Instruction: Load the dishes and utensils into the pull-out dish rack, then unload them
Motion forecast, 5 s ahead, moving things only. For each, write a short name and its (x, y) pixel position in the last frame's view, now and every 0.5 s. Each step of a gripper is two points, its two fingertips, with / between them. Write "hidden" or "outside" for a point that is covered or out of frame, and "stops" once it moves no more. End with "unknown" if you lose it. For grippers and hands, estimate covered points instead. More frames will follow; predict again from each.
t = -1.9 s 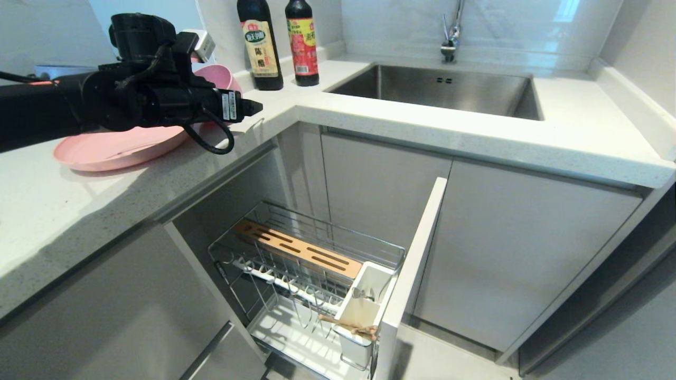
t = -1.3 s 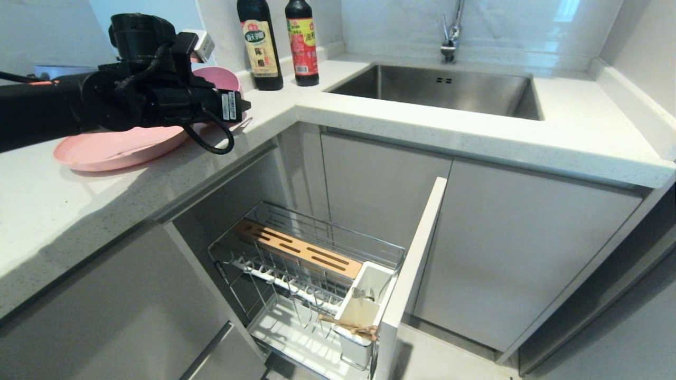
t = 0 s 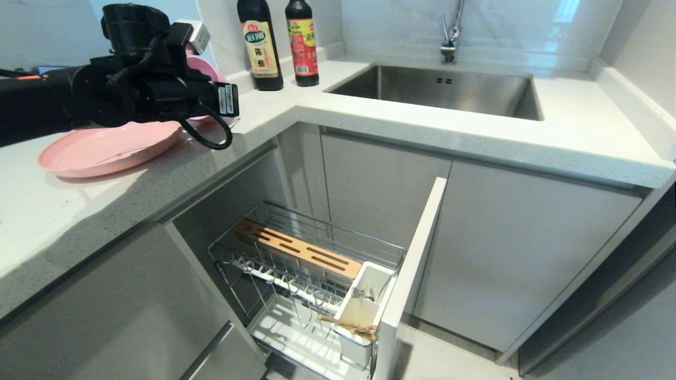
pink bowl: (199, 83) (195, 56) (191, 29) (206, 52) (268, 159) (314, 195) (329, 200) (333, 209) (336, 217) (339, 223) (339, 225)
robot's left gripper: (240, 103)/(241, 104) (224, 40)/(226, 40) outside outside (274, 120)/(274, 117) (324, 171)/(324, 169) (335, 177)/(336, 175) (339, 186)/(339, 185) (340, 197)/(340, 196) (343, 202)/(343, 201) (344, 206)/(344, 205)

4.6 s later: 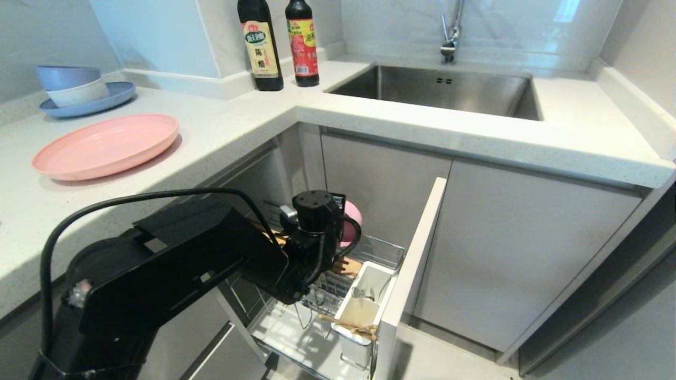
pink bowl: (339, 224) (339, 225) (341, 225) (340, 233) stops
robot's left gripper: (343, 204)/(343, 202) (344, 207)/(344, 205) (349, 208)/(349, 207) (349, 212)/(350, 211) (348, 228)/(348, 227) (348, 219)/(348, 218) (348, 233)/(356, 214) (339, 240)/(354, 209) (328, 232)/(336, 218) (285, 190)/(286, 189) (137, 85)/(138, 84)

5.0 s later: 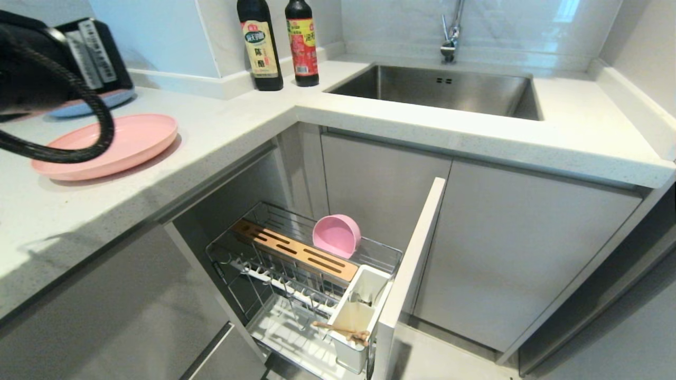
pink plate: (106, 147) (106, 147) (106, 147) (106, 147) (106, 147) (106, 147) (105, 147) (97, 149) (83, 144) (81, 103) (138, 45)
robot's left gripper: (137, 85)/(138, 84) outside outside/(25, 104) (57, 128)/(132, 132) (112, 127)/(181, 120) (121, 136)/(188, 128) (130, 144)/(196, 135) (148, 142)/(181, 137) (158, 129)/(163, 129) (129, 58)/(132, 58) outside

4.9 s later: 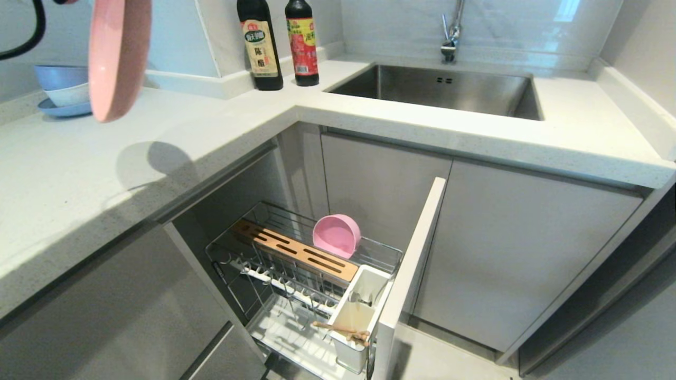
pink plate: (120, 34) (253, 121) (306, 205) (316, 228) (312, 242) (308, 250) (305, 261) stops
robot's left gripper: outside (272, 3)/outside (298, 146)/(299, 144) (291, 176)/(292, 174) (290, 196)/(291, 195) (282, 209)/(282, 207) (281, 227)/(281, 225) (282, 235)/(282, 234) (280, 256)/(286, 231) (274, 264)/(288, 220) (264, 240)/(275, 212)

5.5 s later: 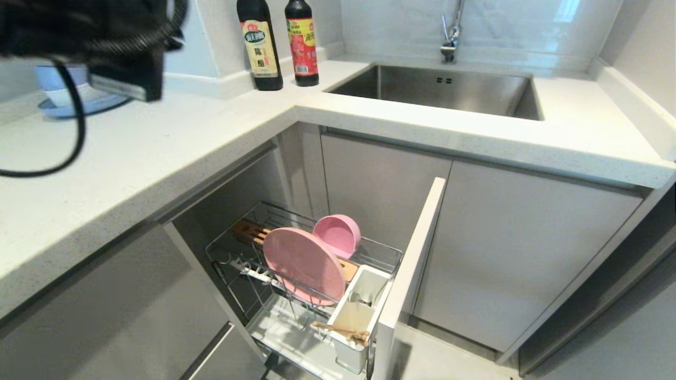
robot's left gripper: (201, 62)/(202, 61) outside outside outside outside outside outside outside outside outside (250, 103)/(251, 102)

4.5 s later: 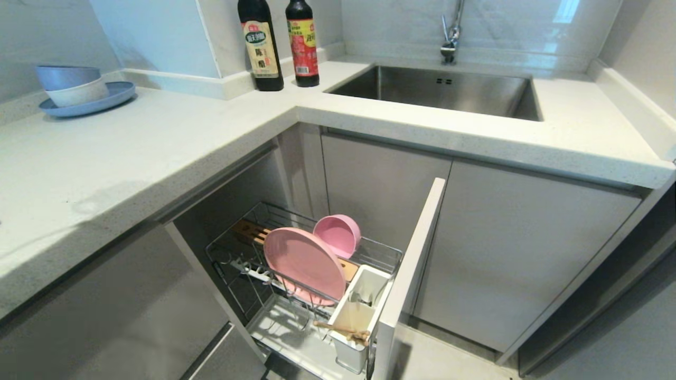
pink plate: (305, 266) (305, 266) (305, 266) (305, 266) (305, 266) (305, 266) (305, 266) (305, 266) (307, 260) (315, 242) (327, 192)
robot's left gripper: outside (256, 116)/(256, 115) (288, 218)/(289, 218) (308, 233)/(318, 224) (288, 259)/(319, 226) (298, 258)/(331, 220) (297, 265)/(330, 229) (306, 260)/(326, 239) (313, 252)/(318, 247) (319, 233)/(325, 228) (328, 169)/(336, 161)

